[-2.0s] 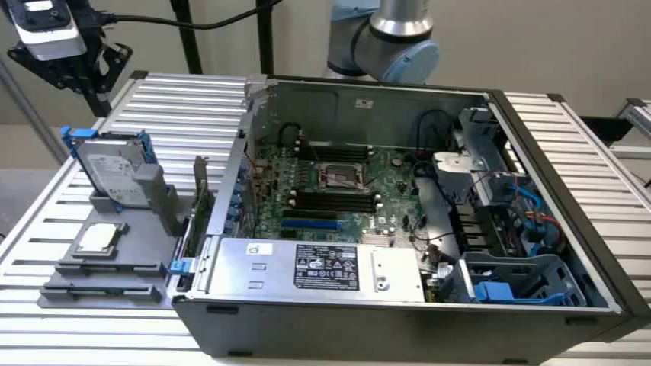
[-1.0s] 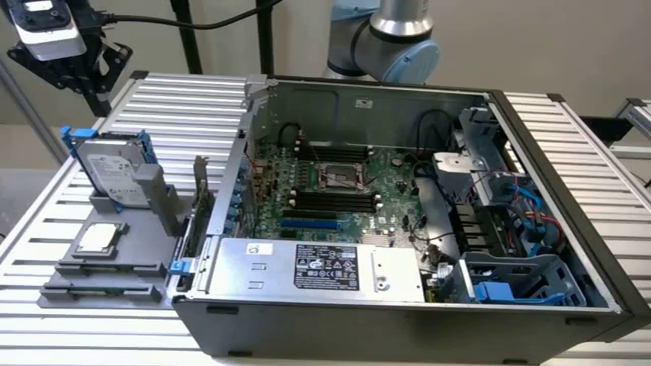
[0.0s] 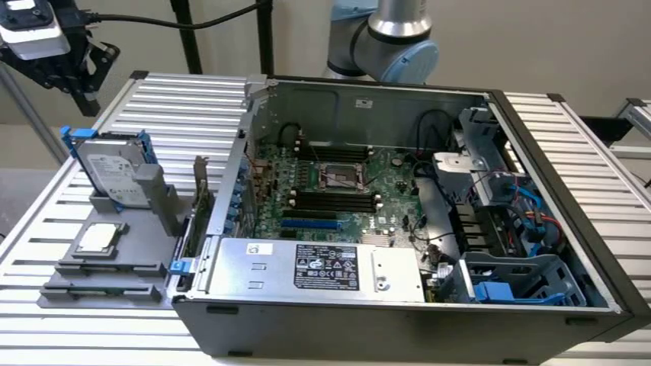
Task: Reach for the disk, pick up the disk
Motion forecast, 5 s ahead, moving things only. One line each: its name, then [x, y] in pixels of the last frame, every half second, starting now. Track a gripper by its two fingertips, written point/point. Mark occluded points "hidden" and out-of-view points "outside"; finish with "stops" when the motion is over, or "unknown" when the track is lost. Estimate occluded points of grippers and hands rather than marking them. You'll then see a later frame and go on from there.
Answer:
black two-finger gripper: [88, 116]/[95, 114] [72, 116]/[79, 113] [67, 116]/[75, 113] [66, 116]/[73, 113] stops

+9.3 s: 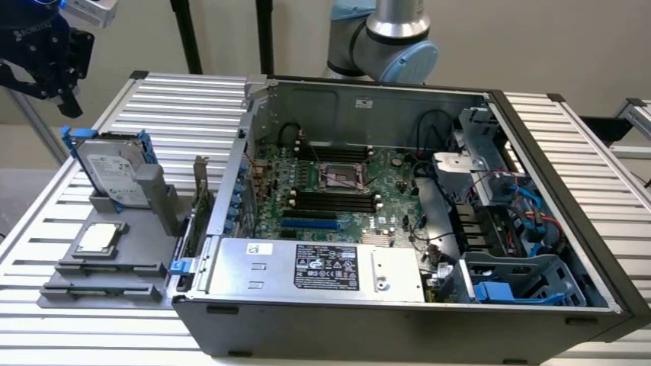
black two-finger gripper: [71, 117]/[76, 114] [72, 117]/[77, 114] [72, 117]/[77, 114] [73, 117]/[77, 114] [73, 117]/[76, 114] [72, 116]/[75, 113] [71, 116]/[74, 113] [69, 116]/[73, 113] [66, 119]/[74, 110] [64, 123]/[77, 106] [64, 128]/[81, 106]

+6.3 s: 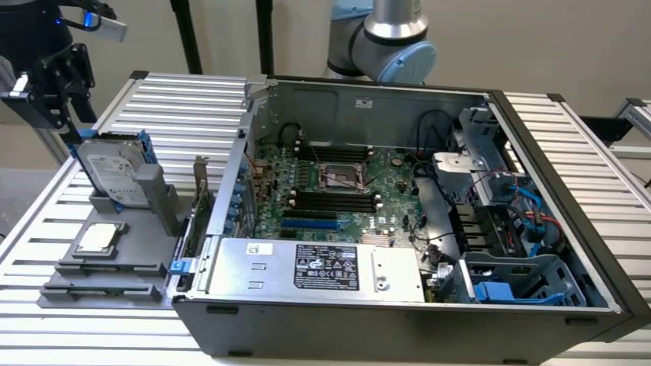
black two-finger gripper: [73, 143]/[88, 121] [76, 148]/[92, 126] [80, 154]/[95, 131] [83, 157]/[97, 135] [85, 160]/[99, 138] [85, 161]/[100, 139] stops

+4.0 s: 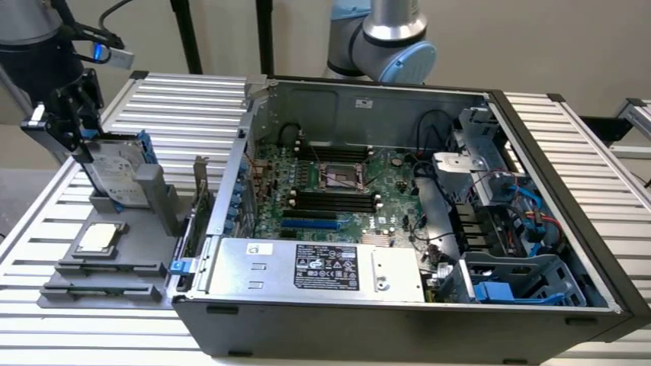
black two-finger gripper: [84, 162]/[99, 139] [86, 162]/[98, 140] [87, 161]/[96, 142] [89, 159]/[93, 147] [90, 158]/[93, 148] [90, 158]/[93, 148] [89, 159]/[92, 150] [86, 162]/[90, 153] [86, 162]/[90, 153] [86, 162]/[90, 153] [83, 157]/[86, 147]

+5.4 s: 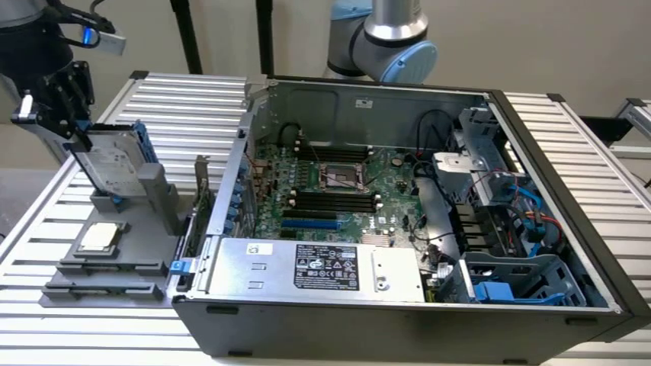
hard disk in blue caddy: [114, 161] [111, 150] [110, 138] [110, 126] [113, 113] [119, 100] [124, 86] [130, 71] [143, 66] [157, 63] [172, 60]
black two-finger gripper: [80, 151]/[83, 142] [76, 138]/[79, 129] [72, 125]/[75, 116] [69, 111]/[72, 102] [72, 97]/[75, 88] [77, 82]/[81, 73] [84, 66]/[87, 57] [91, 49]/[94, 40] [104, 43]/[107, 34] [119, 40]/[121, 31] [133, 37]/[135, 28]

